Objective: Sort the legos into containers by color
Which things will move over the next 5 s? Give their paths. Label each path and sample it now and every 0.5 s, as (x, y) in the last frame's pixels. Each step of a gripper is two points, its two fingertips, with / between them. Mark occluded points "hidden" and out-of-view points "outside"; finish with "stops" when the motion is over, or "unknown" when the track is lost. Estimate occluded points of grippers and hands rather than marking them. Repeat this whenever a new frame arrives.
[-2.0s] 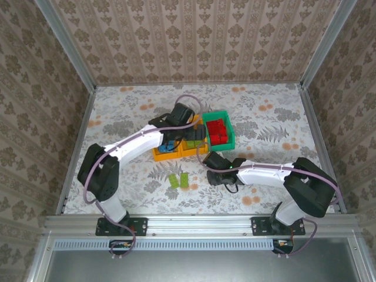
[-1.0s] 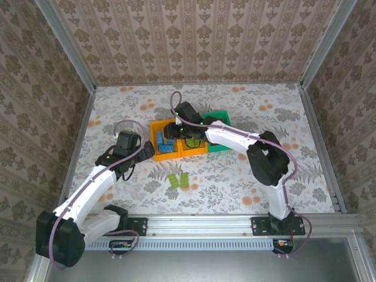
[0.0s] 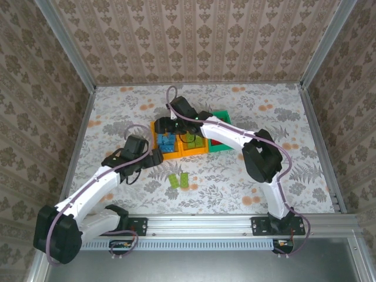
lime green lego brick: (184, 180) (184, 180) (184, 180) (184, 180) hidden hidden hidden (193, 130) stops
robot's left gripper: (138, 161)/(158, 156) (140, 166)/(160, 161) (138, 168)/(159, 163) (138, 168)/(158, 163) (138, 168)/(158, 163) (138, 168)/(159, 163) (150, 172)/(169, 171) (158, 178)/(176, 177) (164, 180)/(179, 179) (166, 180)/(176, 180) (176, 177)/(181, 177)
robot's right gripper: (157, 128)/(169, 129) (176, 147)/(190, 146) (177, 175)/(191, 172) (179, 178)/(192, 176) (184, 180)/(194, 178) (193, 174)/(199, 172) (196, 128)/(202, 128) (189, 125)/(197, 126) (185, 125)/(198, 127) (191, 118)/(206, 121) (211, 127)/(226, 131)

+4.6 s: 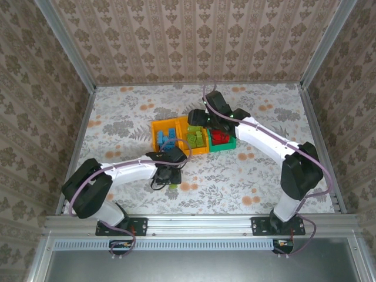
lime green lego brick: (173, 182) (178, 180) (184, 159) (191, 135) stops
robot's left gripper: (166, 180)/(176, 180) (176, 177)/(181, 177) (190, 158)/(195, 159) (189, 133)/(193, 133) (187, 127)/(191, 126) (186, 127)/(195, 126) (181, 125)/(200, 125) (169, 122)/(189, 126) (144, 126)/(166, 131) (105, 132)/(127, 130) (110, 135)/(131, 134)
robot's right gripper: (192, 118)/(206, 121) (212, 128)/(226, 131) (225, 136)/(240, 140) (228, 141)/(243, 145) (230, 146)/(245, 150) (231, 146)/(247, 149) (236, 139)/(257, 140) (260, 131)/(283, 134) (262, 132)/(283, 136) (253, 130)/(273, 131) (252, 130)/(272, 131)

